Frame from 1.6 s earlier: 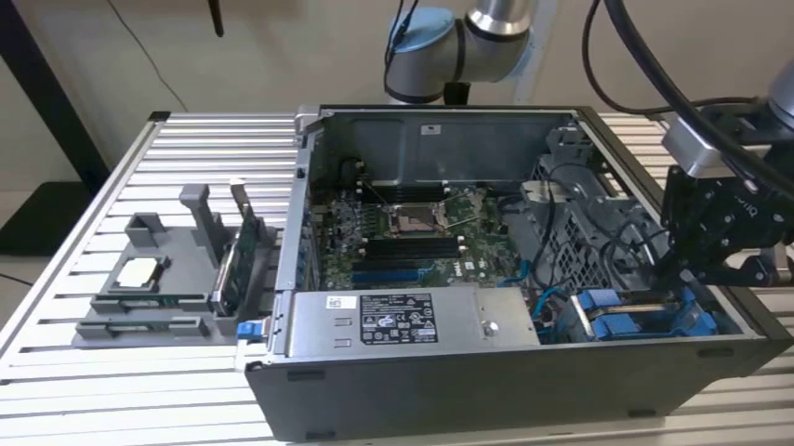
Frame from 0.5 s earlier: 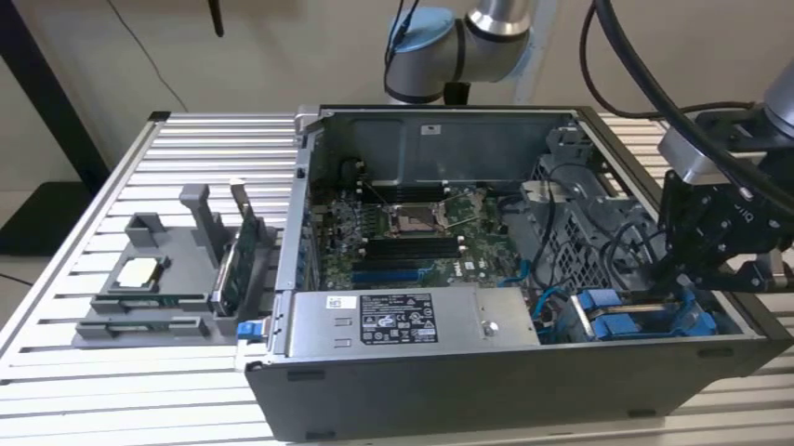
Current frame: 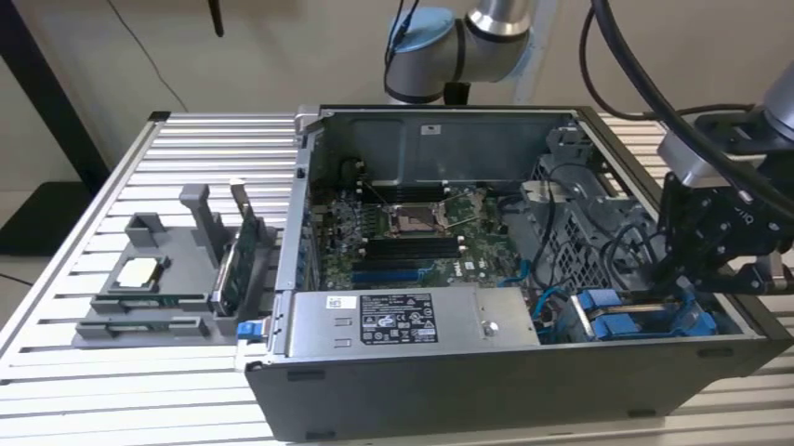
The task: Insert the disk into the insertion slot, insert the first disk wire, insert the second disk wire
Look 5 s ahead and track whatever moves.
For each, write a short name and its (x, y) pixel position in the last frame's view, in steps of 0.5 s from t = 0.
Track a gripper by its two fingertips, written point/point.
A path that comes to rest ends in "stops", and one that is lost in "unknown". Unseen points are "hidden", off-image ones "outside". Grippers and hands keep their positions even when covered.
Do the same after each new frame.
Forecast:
gripper: (660, 281)/(665, 289) (659, 282)/(664, 290) (658, 281)/(663, 289) (657, 280)/(662, 288) (657, 280)/(662, 288) (655, 281)/(660, 289) (652, 284)/(658, 294) (651, 281)/(660, 296) (657, 273)/(666, 288) (664, 264)/(674, 279) (673, 253)/(683, 268)

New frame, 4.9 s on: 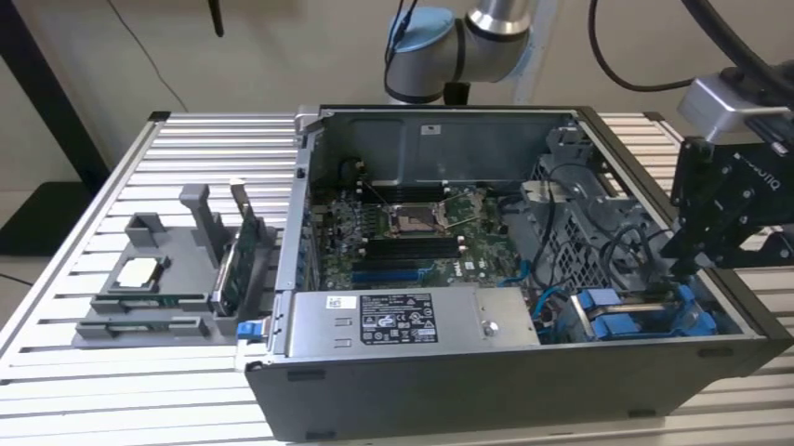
gripper: (672, 254)/(682, 269) (675, 251)/(685, 265) (675, 251)/(685, 265) (676, 250)/(686, 265) (677, 248)/(688, 262) (678, 245)/(689, 260) (680, 243)/(691, 257) (682, 241)/(692, 255) (685, 239)/(696, 253) stops

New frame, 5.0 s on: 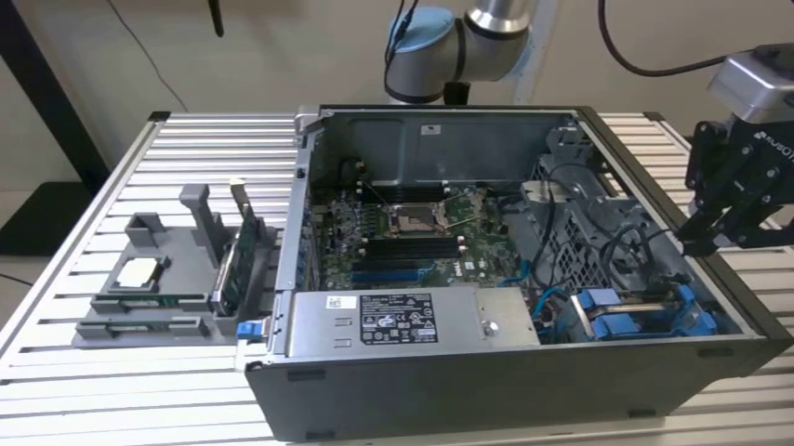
gripper: (687, 237)/(698, 251) (688, 236)/(700, 251) (688, 235)/(699, 249) (687, 235)/(698, 250) (685, 235)/(696, 249) (684, 236)/(693, 249) (685, 240)/(690, 246) (686, 241)/(690, 246) (685, 237)/(689, 242) (675, 234)/(679, 239) (656, 234)/(659, 239)

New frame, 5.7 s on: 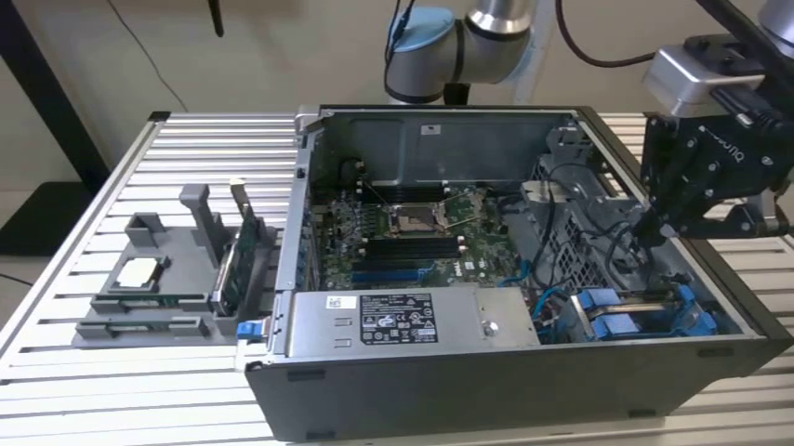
gripper: (643, 235)/(647, 241) (642, 241)/(645, 246) (636, 247)/(640, 252) (635, 253)/(638, 258) (637, 259)/(641, 264) (637, 262)/(641, 267) (636, 264)/(639, 269) (640, 266)/(643, 271) (644, 269)/(648, 274) stops

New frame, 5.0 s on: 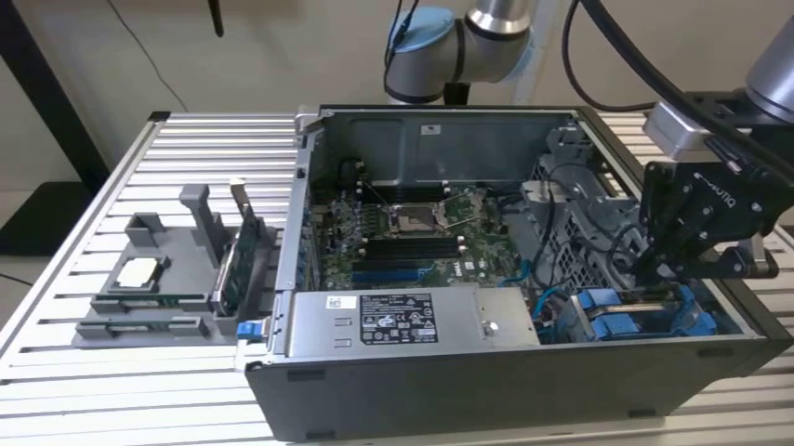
gripper: (642, 274)/(645, 280) (641, 276)/(644, 281) (639, 278)/(643, 283) (639, 279)/(643, 284) (639, 280)/(642, 285) (638, 281)/(642, 286) (635, 282)/(641, 290) (637, 269)/(648, 286) (648, 254)/(660, 271) (658, 239)/(671, 257) (659, 239)/(672, 256)

